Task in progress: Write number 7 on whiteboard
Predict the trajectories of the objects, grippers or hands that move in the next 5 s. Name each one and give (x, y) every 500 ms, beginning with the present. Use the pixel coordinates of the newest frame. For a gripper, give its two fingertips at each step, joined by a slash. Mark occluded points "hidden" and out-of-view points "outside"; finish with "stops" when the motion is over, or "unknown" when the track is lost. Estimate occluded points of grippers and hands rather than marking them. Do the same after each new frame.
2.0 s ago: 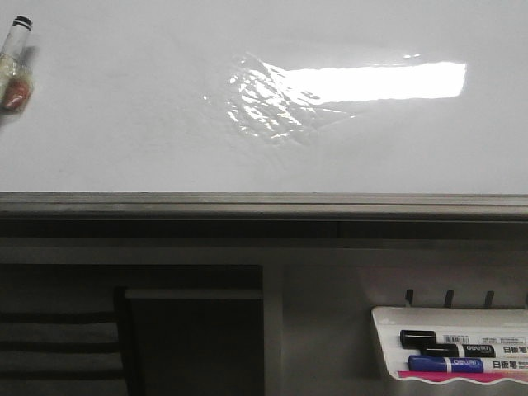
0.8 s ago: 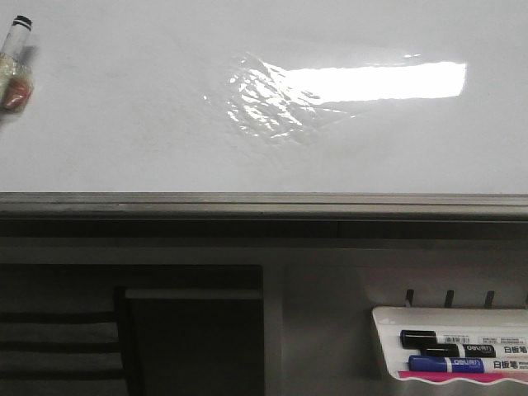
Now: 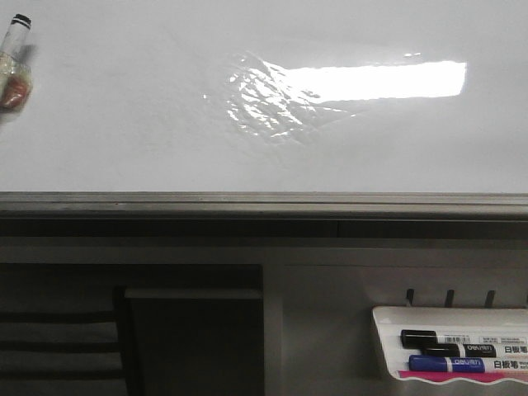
whiteboard marker with taped red magnet: (7, 71) (7, 71) (7, 71) (7, 71) (7, 71) (7, 71) (7, 71) (8, 71) (7, 68) (15, 65) (69, 75)
left gripper: outside outside outside outside outside outside (17, 109)/(7, 83) (23, 119)/(19, 84) (15, 116)/(18, 85) outside (50, 126)/(40, 89)

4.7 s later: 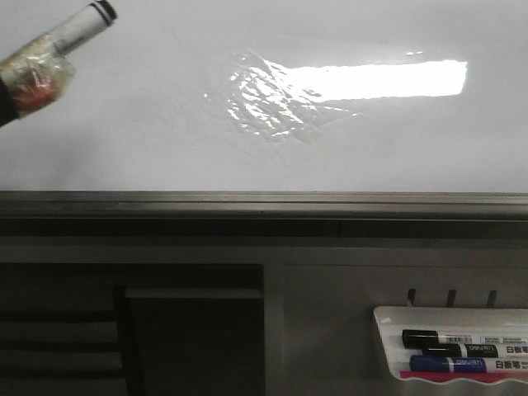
whiteboard marker with taped red magnet: (28, 66) (98, 82) (156, 94) (161, 92) (158, 89) (160, 89) (184, 85) (290, 78) (398, 69) (339, 50) (319, 49)
left gripper: (12, 114)/(0, 87) (77, 134)/(69, 91) (130, 149)/(125, 94) (136, 144)/(130, 91) (134, 144)/(128, 89) (135, 144)/(130, 88) (125, 123)/(117, 71) (59, 36)/(37, 8) outside outside outside
right gripper: outside outside (203, 66)/(222, 58) (196, 76)/(216, 66) (191, 94)/(210, 72) (186, 87)/(207, 71) (211, 82)/(230, 68) (314, 72)/(328, 59) (417, 63)/(432, 57) (354, 43)/(374, 45) (333, 41)/(355, 46)

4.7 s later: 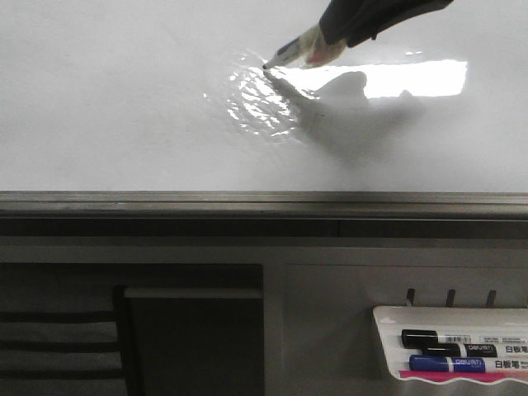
whiteboard marker with taped red magnet: (314, 42) (324, 54) (334, 65) (344, 76) (338, 48) (347, 47) (341, 40) (341, 42) (331, 45) (68, 35) (8, 48)
left gripper: outside outside outside outside (125, 50)/(111, 25) (318, 104)/(307, 64) (318, 104)/(301, 61) (316, 98)/(243, 70) (300, 100)/(188, 77) (51, 79)/(32, 24) (6, 60)/(1, 51)
right gripper: (326, 35)/(348, 40) (338, 46)/(360, 50) (350, 58)/(372, 61) (362, 69)/(384, 70) (374, 44)/(389, 32) (393, 45)/(404, 26) (384, 38)/(396, 20) (385, 39)/(398, 21) (383, 36)/(396, 19) outside (466, 45)/(482, 37)

